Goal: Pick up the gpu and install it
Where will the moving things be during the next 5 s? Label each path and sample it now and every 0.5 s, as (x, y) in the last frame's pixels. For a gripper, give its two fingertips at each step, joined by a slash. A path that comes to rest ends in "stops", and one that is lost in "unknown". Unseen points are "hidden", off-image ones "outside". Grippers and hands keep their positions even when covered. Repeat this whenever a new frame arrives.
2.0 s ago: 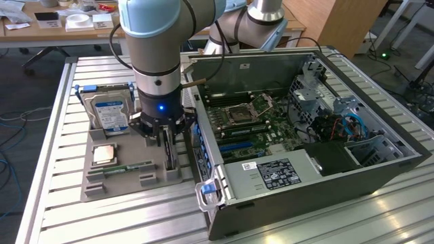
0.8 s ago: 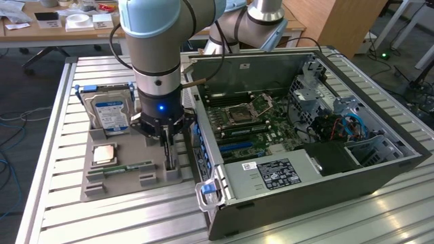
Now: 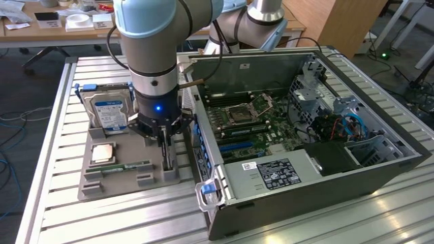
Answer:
graphics card: (165, 146) (165, 145) (165, 143) (164, 139) (164, 137) (163, 137) (163, 137) (163, 131) (162, 125) (162, 120) (161, 110)
gripper: (132, 151)/(125, 153) (132, 151)/(125, 153) (132, 149)/(124, 151) (131, 146)/(123, 147) (130, 144)/(122, 146) (130, 144)/(122, 146) (130, 144)/(122, 146) (130, 143)/(122, 144) (128, 138)/(120, 139) (126, 131)/(118, 133) (125, 124)/(116, 126)

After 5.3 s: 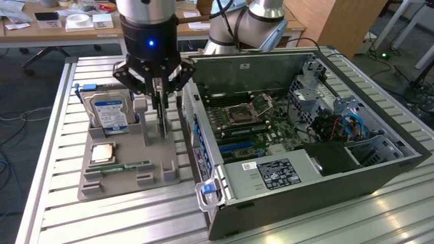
graphics card: (160, 103) (159, 91) (158, 82) (158, 77) (158, 72) (158, 68) (163, 67) (170, 67) (179, 67) (189, 68) (200, 69)
gripper: (123, 119)/(114, 121) (120, 108)/(110, 109) (118, 99)/(107, 101) (115, 90)/(105, 91) (114, 85)/(103, 87) (114, 85)/(103, 87) (119, 85)/(108, 86) (126, 83)/(115, 85) (135, 82)/(124, 83) (145, 80)/(135, 81) (156, 78)/(146, 79)

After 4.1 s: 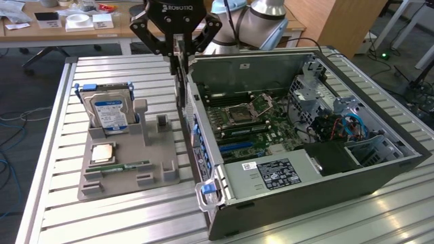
graphics card: (181, 67) (191, 68) (202, 69) (212, 69) (222, 69) (234, 68) (257, 66) (271, 64) (279, 63) (286, 62) (292, 61)
gripper: (137, 81)/(126, 83) (147, 79)/(137, 81) (158, 77)/(148, 79) (170, 75)/(161, 76) (181, 73)/(172, 74) (192, 71)/(183, 72) (220, 66)/(211, 67) (236, 63)/(229, 65) (246, 62)/(238, 63) (255, 60)/(247, 61) (263, 59)/(256, 60)

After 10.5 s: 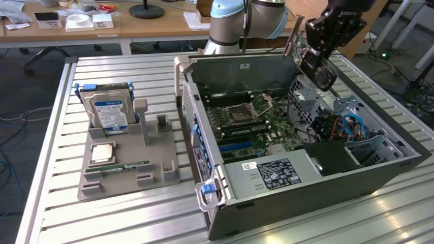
graphics card: (311, 60) (310, 60) (309, 60) (308, 60) (307, 61) (306, 61) (305, 62) (304, 63) stops

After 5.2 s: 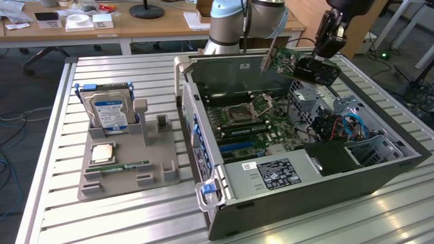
graphics card: (302, 65) (301, 66) (300, 67) (300, 67) (299, 68) (299, 68) (299, 68) (299, 69) (298, 70) (297, 73) (293, 76)
gripper: (275, 58)/(275, 63) (275, 59)/(275, 64) (274, 59)/(275, 64) (273, 60)/(276, 65) (273, 60)/(276, 65) (273, 61)/(276, 66) (272, 61)/(276, 66) (272, 61)/(276, 66) (272, 62)/(276, 67) (270, 64)/(275, 69) (266, 67)/(270, 72)

